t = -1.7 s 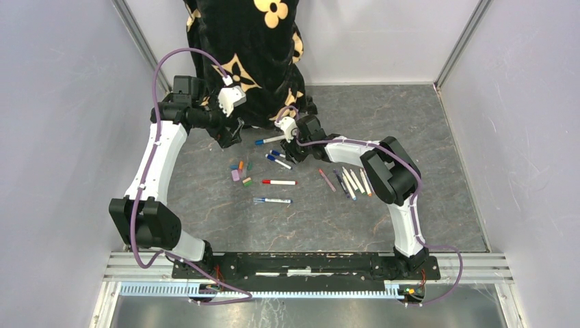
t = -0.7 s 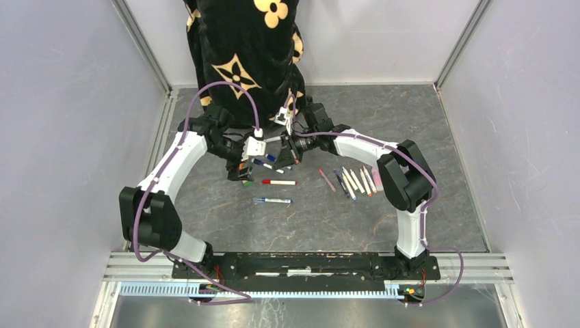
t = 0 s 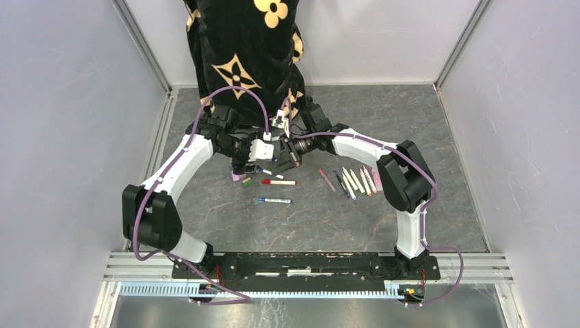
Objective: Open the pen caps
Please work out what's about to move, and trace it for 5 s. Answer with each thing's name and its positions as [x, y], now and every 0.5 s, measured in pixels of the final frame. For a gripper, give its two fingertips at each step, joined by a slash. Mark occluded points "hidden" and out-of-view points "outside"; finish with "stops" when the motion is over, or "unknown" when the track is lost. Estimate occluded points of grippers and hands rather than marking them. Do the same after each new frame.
white marker with blue cap: [282, 164] [281, 164] [282, 166] [291, 179] [302, 179] hidden hidden [290, 183] [304, 180] [325, 178] [344, 180]
white marker with blue cap: [270, 173] [271, 171] [272, 169] [279, 162] [279, 162] hidden hidden [279, 161] stops
dark blue marker cap: [274, 159] hidden hidden [280, 175] [292, 176] hidden hidden hidden hidden hidden [260, 169]
dark blue marker cap: [259, 169] hidden hidden [270, 157] hidden hidden hidden hidden hidden hidden [270, 157]
robot's left gripper: [261, 152]/[258, 172] [259, 168]/[258, 172] [259, 168]/[258, 172] [239, 161]/[239, 161] [252, 167]/[252, 167] [265, 157]/[262, 181] [269, 171]/[265, 183] [266, 174]/[265, 177] [249, 164]/[249, 167] [256, 166]/[256, 172] [254, 139]/[258, 160]
robot's right gripper: [272, 174]/[272, 174] [271, 172]/[271, 171] [264, 170]/[264, 170] [294, 183]/[294, 183] [300, 181]/[300, 181] [282, 180]/[282, 180] [267, 174]/[267, 174] [269, 177]/[269, 177] [298, 192]/[298, 192] [335, 165]/[335, 165] [349, 168]/[353, 167]

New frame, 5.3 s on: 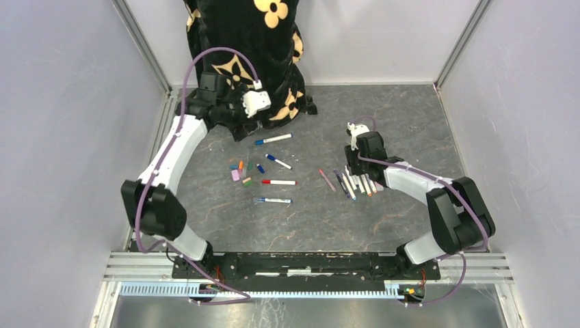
white marker with blue cap: [279, 161] [279, 161] [279, 161] [280, 161] hidden hidden hidden hidden [288, 182] [316, 171] [344, 183]
robot's left gripper: [245, 109]/[254, 133] [229, 102]/[245, 123] [229, 120]/[244, 137] [233, 131]/[246, 145] [244, 153]/[248, 175] [261, 156]/[258, 179] [263, 169]/[262, 173] [264, 173]/[263, 176] [253, 162]/[252, 165] [245, 157]/[244, 160] [250, 164]/[250, 169]
robot's right gripper: [349, 167]/[356, 164] [303, 148]/[312, 140] [282, 164]/[289, 155] [284, 163]/[285, 162] [282, 165]/[283, 164] [275, 176]/[275, 176] [273, 176]/[273, 176] [266, 183]/[266, 182] [275, 183]/[275, 183] [306, 177]/[306, 177] [343, 172]/[344, 172]

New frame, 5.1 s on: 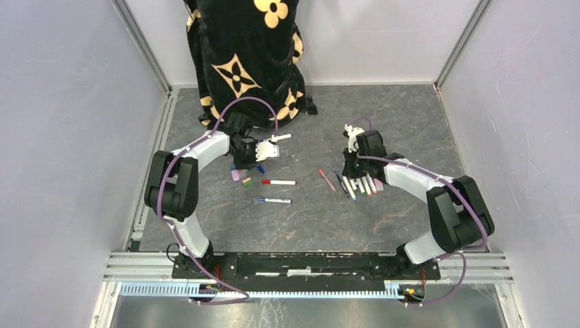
long white marker with light blue cap: [274, 140] [274, 140] [274, 140] [274, 140] [274, 140] [274, 140] [276, 143] [276, 157] [275, 171] [274, 181] [274, 182]
light blue marker cap: hidden hidden hidden [259, 142] [259, 142] [259, 142] [262, 142] [260, 154] [258, 167] [256, 177] [256, 178]
robot's left gripper: [250, 163]/[251, 169] [251, 145]/[254, 159] [236, 105]/[249, 126] [219, 104]/[236, 120] [217, 110]/[233, 124] [217, 112]/[233, 126] [216, 111]/[232, 125] [220, 129]/[232, 145] [235, 152]/[238, 175] [256, 156]/[253, 181] [255, 168]/[253, 180]
robot's right gripper: [345, 172]/[346, 172] [347, 172]/[352, 171] [334, 158]/[344, 154] [287, 148]/[299, 129] [273, 137]/[284, 120] [271, 139]/[281, 123] [282, 150]/[288, 140] [284, 152]/[284, 152] [281, 159]/[281, 159] [283, 184]/[283, 184] [283, 184]/[283, 184]

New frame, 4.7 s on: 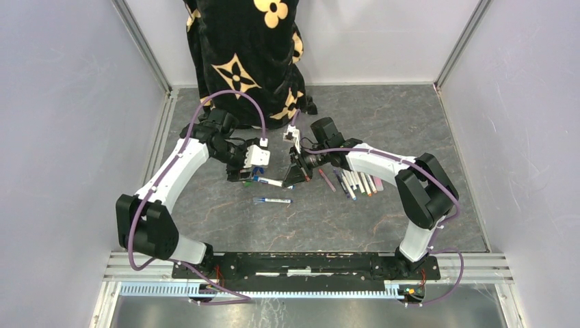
long white marker with light blue cap: [274, 182] [275, 182] [277, 183] [288, 183] [313, 178] [337, 176] [350, 178] stops
light blue marker cap: [255, 178] [257, 177] hidden hidden hidden hidden hidden [262, 160] stops
robot's left gripper: [256, 160]/[252, 180] [257, 173]/[255, 181] [258, 178]/[257, 181] [260, 176]/[259, 179] [245, 158]/[245, 161] [260, 160]/[261, 163] [262, 157]/[263, 165] [261, 133]/[266, 153] [244, 105]/[257, 130] [235, 118]/[249, 139] [235, 123]/[249, 143]
robot's right gripper: [283, 184]/[283, 184] [283, 183]/[283, 183] [277, 186]/[279, 180] [269, 185]/[270, 184] [307, 185]/[308, 184] [339, 174]/[341, 173] [348, 174]/[354, 172] [343, 169]/[359, 164] [314, 158]/[332, 149] [280, 180]/[289, 164] [286, 183]/[289, 177]

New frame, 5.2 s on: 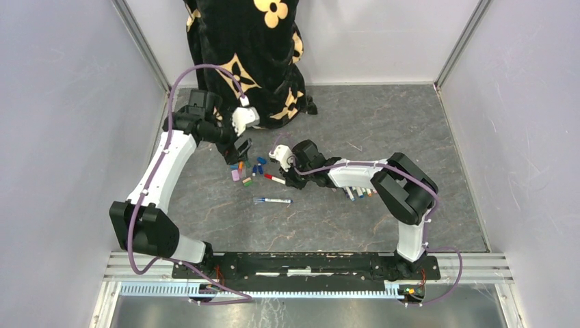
white marker with red cap: [280, 180] [276, 181] [273, 188] [274, 187] [275, 190] [292, 186] [312, 181] [332, 176] [335, 179] [333, 183] hidden
red marker cap: [268, 176] [263, 177] [258, 184] [260, 182] [261, 184] hidden hidden hidden hidden [268, 189] [269, 194]
robot's left gripper: [238, 137]/[248, 158] [249, 165]/[249, 186] [257, 169]/[254, 188] [260, 182]/[256, 193] [261, 187]/[261, 188] [263, 186]/[263, 187] [243, 164]/[243, 165] [263, 171]/[263, 172] [262, 163]/[265, 174] [261, 143]/[268, 162] [246, 122]/[257, 142]
robot's right gripper: [287, 182]/[288, 181] [284, 181]/[284, 181] [282, 189]/[282, 189] [281, 186]/[281, 186] [280, 189]/[281, 187] [269, 192]/[270, 187] [294, 191]/[294, 190] [326, 172]/[326, 171] [338, 175]/[341, 174] [337, 173]/[342, 171] [301, 184]/[310, 173]

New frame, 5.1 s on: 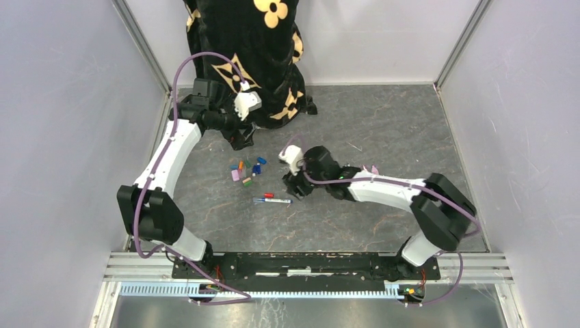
white and blue pen with clear cap: [273, 200] [273, 200] [273, 200] [273, 190] [266, 190] [262, 189] [261, 188] [259, 188] [259, 184] stops
red marker cap: [269, 195] [268, 196] hidden hidden hidden [308, 173] [308, 173] [307, 173] [307, 173] hidden hidden
robot's left gripper: [241, 123]/[253, 143] [234, 132]/[246, 149] [237, 142]/[244, 163] [242, 167]/[236, 192] [253, 169]/[243, 190] [253, 172]/[248, 180] [252, 175]/[251, 177] [250, 177]/[250, 178] [245, 175]/[244, 176] [253, 175]/[252, 177] [247, 177]/[246, 179]
robot's right gripper: [288, 191]/[295, 178] [279, 203]/[281, 196] [280, 206]/[280, 206] [281, 193]/[281, 193] [271, 193]/[271, 193] [267, 190]/[267, 190] [264, 192]/[264, 190] [254, 192]/[254, 192] [255, 191]/[256, 191] [267, 185]/[268, 185] [268, 192]/[269, 188]

